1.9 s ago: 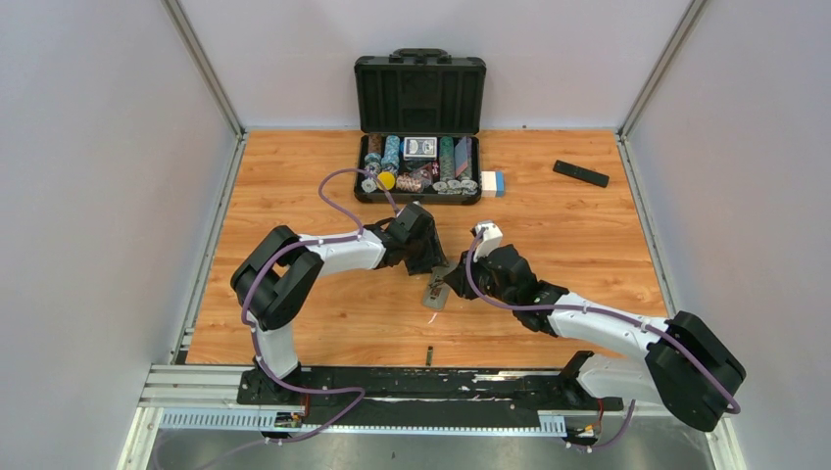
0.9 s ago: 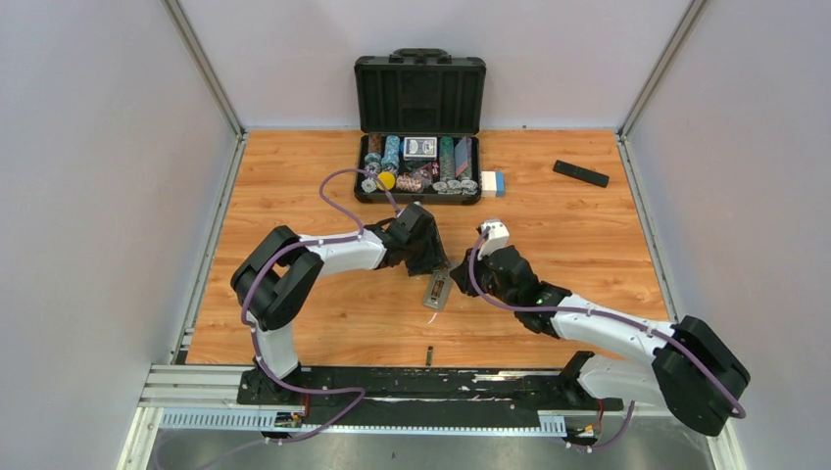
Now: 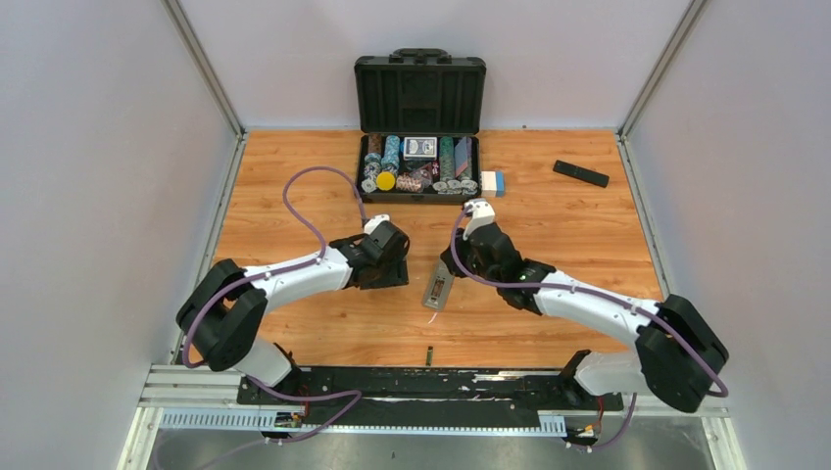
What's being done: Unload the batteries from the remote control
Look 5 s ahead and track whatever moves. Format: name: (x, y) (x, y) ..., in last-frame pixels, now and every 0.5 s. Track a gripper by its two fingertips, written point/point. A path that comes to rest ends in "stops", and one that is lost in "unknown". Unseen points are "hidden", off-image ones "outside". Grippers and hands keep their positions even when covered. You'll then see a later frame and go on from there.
grey remote control: (440, 284) (440, 284) (440, 284) (440, 284) (440, 284) (440, 284) (440, 284) (440, 284) (440, 284) (437, 283) (425, 277)
small dark battery: hidden hidden (378, 254) (369, 270) hidden hidden hidden (369, 270) hidden hidden hidden
robot's left gripper: (378, 281)/(402, 278) (386, 228)/(411, 230) (381, 241)/(405, 243) (381, 260)/(404, 261) (386, 279)/(408, 279) (394, 270)/(417, 271) (402, 276)/(427, 280) (409, 268)/(436, 273) (422, 270)/(453, 281) (410, 275)/(442, 286) (390, 271)/(423, 277)
robot's right gripper: (444, 255)/(448, 254) (450, 258)/(455, 258) (465, 264)/(470, 264) (475, 264)/(480, 264) (479, 268)/(484, 268) (520, 266)/(525, 267) (518, 268)/(523, 270) (511, 293)/(516, 295) (501, 280)/(516, 285) (486, 289)/(505, 292) (458, 277)/(476, 280)

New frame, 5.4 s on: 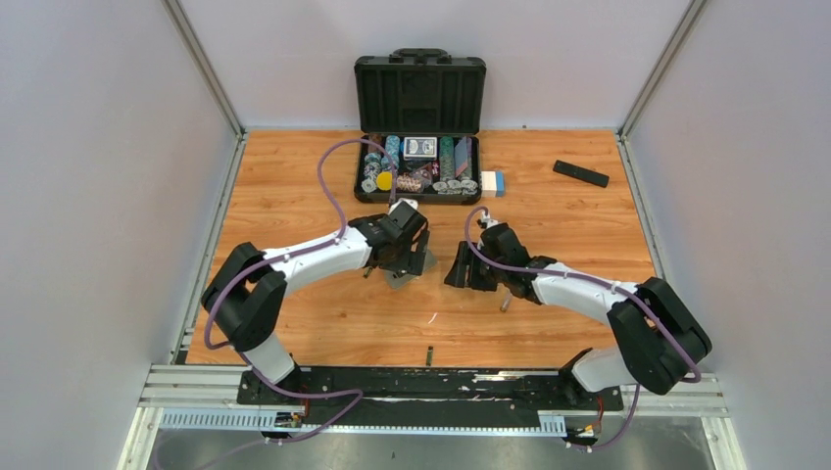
grey battery cover: hidden hidden (461, 258) (459, 256) (448, 256) (442, 255) stops
small dark battery: (369, 270) (369, 270) (369, 270) (369, 270) (371, 274) hidden (351, 309) (346, 316) (350, 323) (353, 328) hidden
robot's left gripper: (379, 261)/(413, 267) (364, 259)/(399, 263) (345, 261)/(379, 260) (358, 257)/(389, 258) (374, 264)/(401, 264) (382, 284)/(409, 282) (354, 281)/(386, 277) (335, 314)/(366, 303) (358, 309)/(388, 300) (340, 311)/(373, 302) (348, 337)/(380, 327)
robot's right gripper: (446, 280)/(465, 282) (443, 267)/(463, 270) (424, 257)/(442, 256) (455, 249)/(474, 250) (442, 250)/(459, 251) (435, 254)/(452, 254) (452, 235)/(472, 234) (458, 255)/(478, 256) (457, 255)/(478, 255) (459, 259)/(479, 260) (457, 262)/(477, 263)

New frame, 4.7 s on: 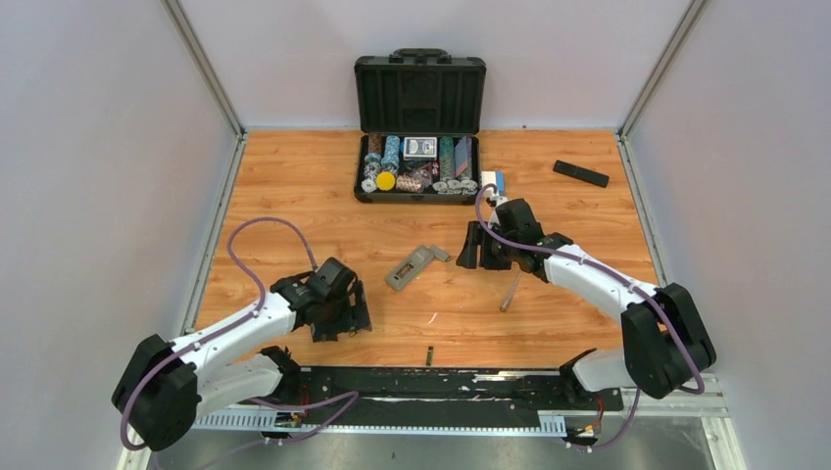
small dark battery: (353, 330) hidden hidden (353, 323) (355, 322) (363, 321) (373, 320) (366, 318) stops
robot's left gripper: (337, 335)/(369, 326) (359, 330)/(389, 321) (353, 325)/(384, 318) (334, 315)/(369, 310) (344, 322)/(377, 317) (364, 320)/(395, 313) (360, 311)/(393, 305) (357, 294)/(391, 291) (353, 290)/(387, 287) (350, 287)/(385, 285) (347, 287)/(382, 286)
robot's right gripper: (458, 262)/(478, 263) (458, 264)/(478, 265) (459, 266)/(478, 267) (457, 267)/(477, 268) (457, 267)/(477, 268) (458, 267)/(477, 268) (491, 224)/(522, 230) (577, 173)/(600, 197) (590, 163)/(604, 189) (594, 159)/(604, 183) (592, 166)/(601, 189)

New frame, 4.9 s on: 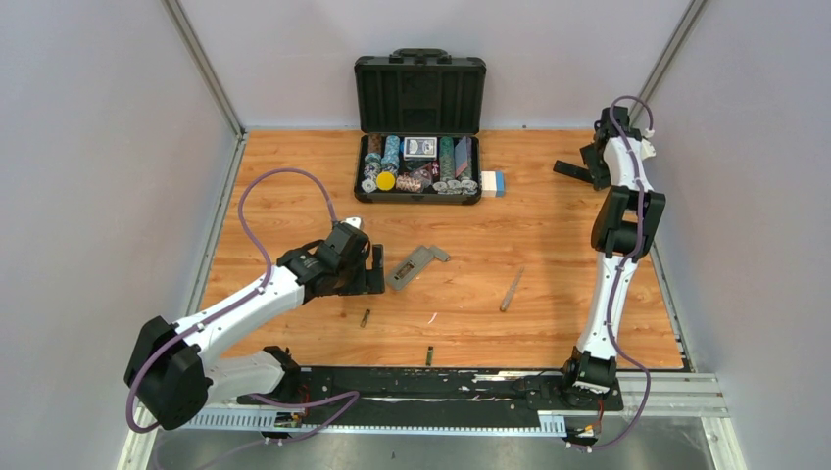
black remote control: (580, 173) (580, 173) (583, 176) (571, 195) (559, 217) (554, 227) (530, 237) (481, 249) (459, 263) (449, 271) (445, 274)
robot's left gripper: (347, 287)/(383, 286) (344, 288)/(380, 286) (345, 289)/(380, 287) (347, 289)/(382, 287) (349, 287)/(384, 285) (353, 286)/(387, 284) (362, 282)/(395, 280) (400, 279)/(425, 277) (428, 277)/(450, 280) (434, 278)/(451, 283) (443, 285)/(448, 287)
robot's right gripper: (592, 166)/(601, 189) (593, 170)/(602, 187) (594, 173)/(603, 184) (583, 180)/(593, 188) (554, 217)/(570, 224) (555, 216)/(570, 222) (539, 212)/(552, 219) (480, 226)/(492, 230) (455, 241)/(466, 245) (448, 247)/(459, 252) (447, 251)/(457, 256)

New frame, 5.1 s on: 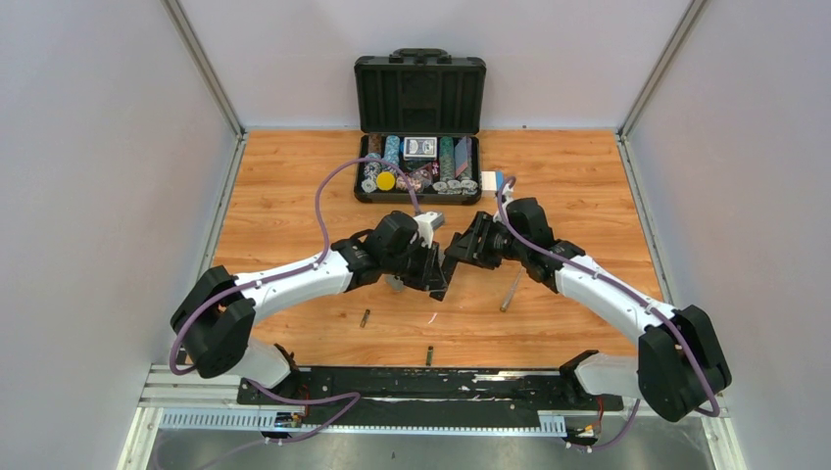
black remote control: (444, 274) (435, 271) hidden hidden hidden (447, 261) (437, 271) (436, 272) (439, 261) (440, 256) (438, 252)
robot's left gripper: (444, 286)/(446, 287) (425, 292)/(425, 293) (411, 285)/(411, 285) (412, 280)/(412, 280) (415, 283)/(415, 283) (398, 266)/(419, 289) (394, 272)/(426, 293) (404, 277)/(431, 284) (406, 271)/(424, 270) (417, 269)/(427, 265) (422, 264)/(423, 264)

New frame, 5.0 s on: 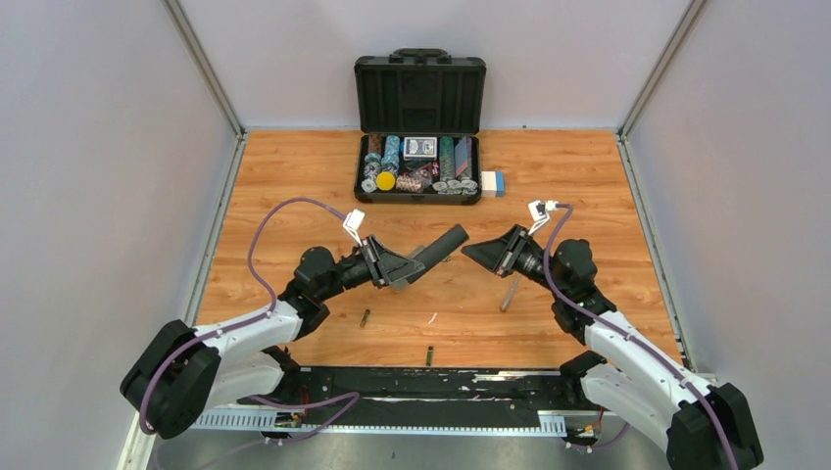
black remote control: (438, 252) (438, 258) (434, 263) (429, 270) (433, 278) (437, 281) (438, 284) (436, 287) (434, 284) stops
robot's left gripper: (421, 264)/(423, 263) (423, 266)/(424, 266) (417, 271)/(420, 271) (412, 276)/(415, 277) (418, 280)/(420, 281) (423, 283)/(425, 284) (425, 286)/(426, 288) (421, 292)/(423, 293) (422, 283)/(424, 285) stops
robot's right gripper: (461, 249)/(462, 249) (457, 257)/(459, 257) (461, 251)/(478, 249) (473, 251)/(499, 246) (456, 276)/(477, 267) (450, 283)/(466, 274) (453, 283)/(460, 278) (452, 289)/(457, 284) (450, 284)/(459, 280) (451, 278)/(462, 274) (457, 272)/(466, 270)

